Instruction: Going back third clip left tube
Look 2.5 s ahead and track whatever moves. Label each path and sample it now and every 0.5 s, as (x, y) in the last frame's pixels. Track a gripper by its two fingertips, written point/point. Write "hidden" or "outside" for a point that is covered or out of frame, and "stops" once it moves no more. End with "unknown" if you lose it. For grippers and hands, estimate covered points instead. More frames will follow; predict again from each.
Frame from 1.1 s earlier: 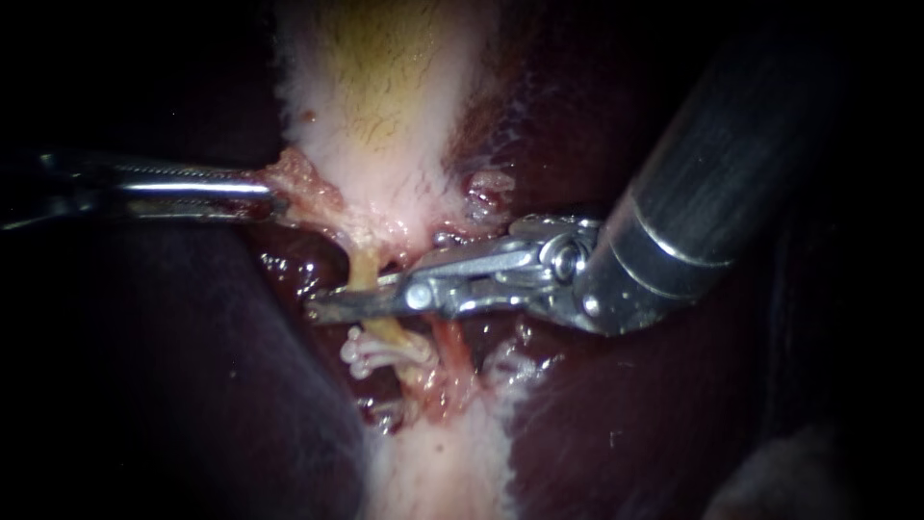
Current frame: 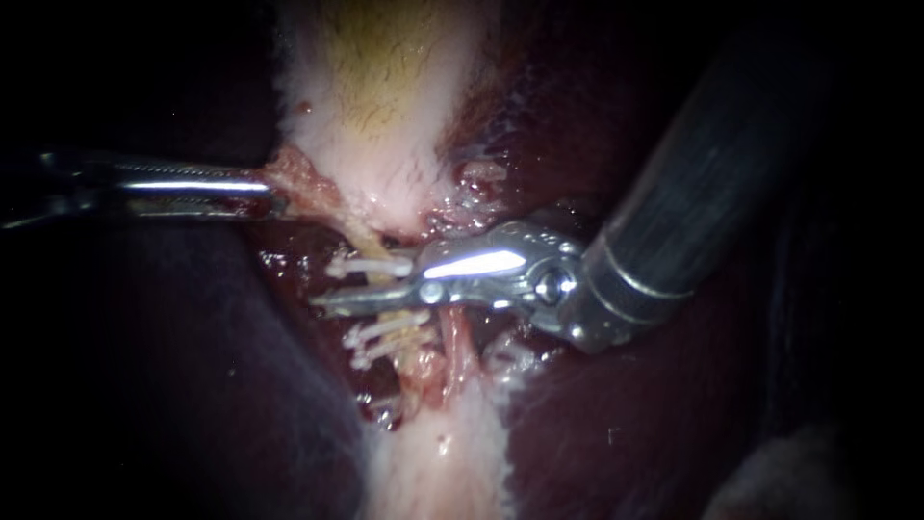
white surgical clip: (370, 266) (364, 271) (364, 273) (364, 273) (368, 273) (387, 272)
left gripper: (290, 185)/(287, 209) (290, 185)/(287, 209) (289, 185)/(286, 209) (289, 185)/(286, 210) (296, 186)/(293, 210) (327, 184)/(323, 208)
right gripper: (332, 260)/(315, 303) (385, 254)/(375, 317) (450, 260)/(448, 340) (526, 263)/(529, 345) (545, 253)/(548, 336) (549, 255)/(553, 338)

